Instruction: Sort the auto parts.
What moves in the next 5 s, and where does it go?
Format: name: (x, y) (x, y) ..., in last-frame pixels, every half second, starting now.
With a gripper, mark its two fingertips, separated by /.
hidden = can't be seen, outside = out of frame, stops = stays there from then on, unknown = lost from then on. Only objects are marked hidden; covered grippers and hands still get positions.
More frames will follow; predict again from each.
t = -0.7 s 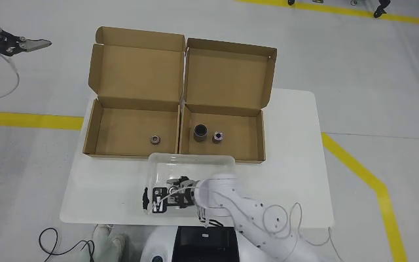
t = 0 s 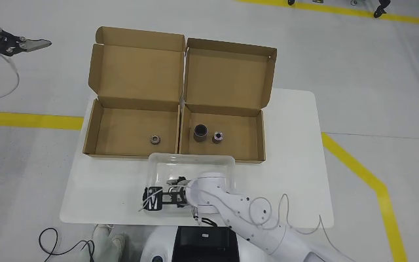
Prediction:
metal roller bearing: (173, 191) (171, 186) (169, 169) (164, 139) (159, 109) (155, 85) (151, 61) (154, 86) (158, 118) hidden hidden
robot's right gripper: (173, 203)/(173, 184) (172, 194)/(172, 190) (163, 178)/(164, 173) (161, 149)/(163, 144) (153, 113)/(155, 106) (144, 80)/(146, 71) (143, 69)/(146, 59) (149, 98)/(150, 90) (154, 127)/(155, 122) (153, 142)/(154, 138) (150, 137)/(152, 133)

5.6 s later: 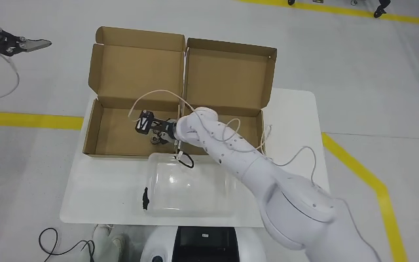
robot's right gripper: (154, 136)/(156, 131) (154, 143)/(160, 126) (139, 131)/(146, 113) (145, 121)/(151, 102) (166, 128)/(177, 100) (205, 144)/(227, 111) (233, 155)/(264, 119) (254, 164)/(294, 130) (257, 167)/(301, 132) stops

